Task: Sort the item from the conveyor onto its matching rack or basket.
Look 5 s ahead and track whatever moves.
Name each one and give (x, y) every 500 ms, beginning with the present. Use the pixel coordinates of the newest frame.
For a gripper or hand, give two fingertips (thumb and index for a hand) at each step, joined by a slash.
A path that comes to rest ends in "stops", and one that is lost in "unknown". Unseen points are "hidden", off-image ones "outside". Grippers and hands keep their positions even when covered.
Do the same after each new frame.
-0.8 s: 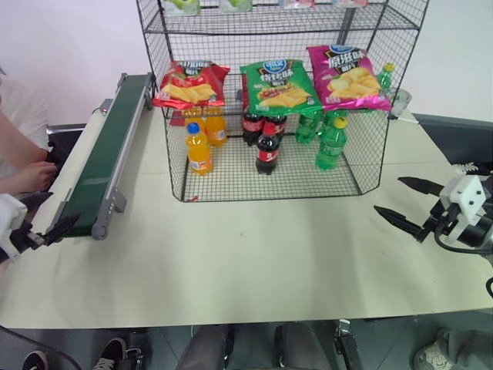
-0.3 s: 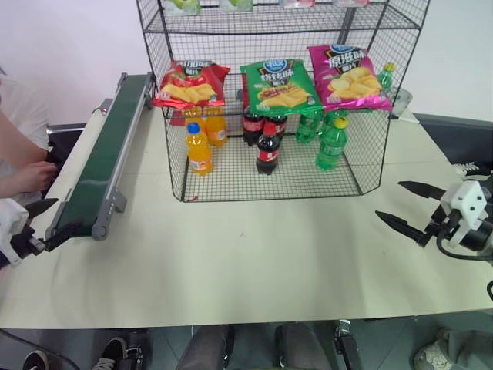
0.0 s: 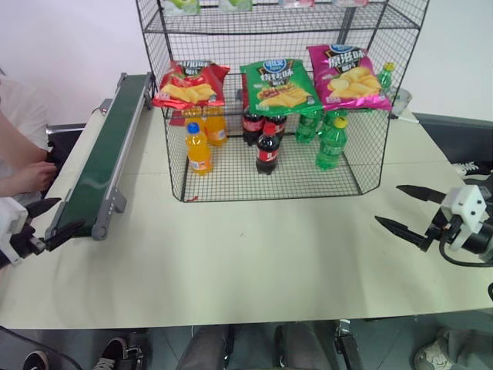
red chip bag: (191, 84) (191, 84) (191, 84) (194, 84) (119, 62) (116, 50) (120, 77) (120, 101) (112, 120) (102, 144) (89, 171)
left gripper: (62, 198)/(85, 221) (65, 190)/(89, 214) (68, 194)/(94, 217) (74, 200)/(101, 220) (79, 202)/(105, 222) (79, 202)/(105, 222) (76, 207)/(102, 227) (55, 213)/(84, 234) (34, 222)/(63, 244) (47, 224)/(71, 245) (58, 219)/(80, 239)
right gripper: (396, 187)/(374, 217) (397, 188)/(375, 218) (396, 183)/(375, 213) (393, 182)/(372, 212) (369, 183)/(349, 214) (328, 187)/(312, 218) (325, 188)/(310, 219) (312, 191)/(300, 224) (289, 197)/(281, 233) (274, 200)/(270, 241) (268, 201)/(265, 245)
hand on the right: (54, 163)/(57, 170) (54, 163)/(57, 170) (83, 107)/(100, 123) (142, 90)/(157, 104) (84, 57)/(102, 68) (99, 52)/(110, 65) (90, 75)/(94, 87) (69, 113)/(71, 123) (53, 156)/(57, 162) (60, 163)/(64, 167) (59, 163)/(63, 168)

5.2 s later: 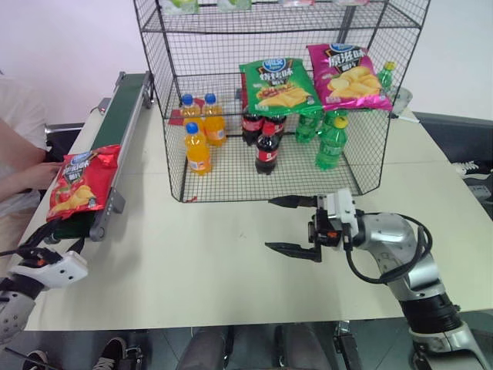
red chip bag: (83, 182) (74, 198) (65, 213) (88, 184) (111, 155) (170, 124) (208, 92) (198, 81) (196, 82) stops
left gripper: (62, 217)/(83, 237) (54, 215)/(75, 236) (40, 210)/(62, 234) (70, 182)/(86, 204) (99, 153)/(110, 174) (160, 121)/(165, 139) (199, 92)/(203, 106) (193, 78)/(200, 90) (195, 77)/(206, 89) (193, 74)/(211, 91) (196, 84)/(217, 99)
right gripper: (267, 201)/(264, 244) (271, 198)/(267, 239) (276, 194)/(270, 235) (305, 183)/(295, 221) (335, 172)/(320, 206) (356, 163)/(335, 194) (337, 157)/(314, 187) (319, 147)/(296, 177) (317, 146)/(294, 176) stops

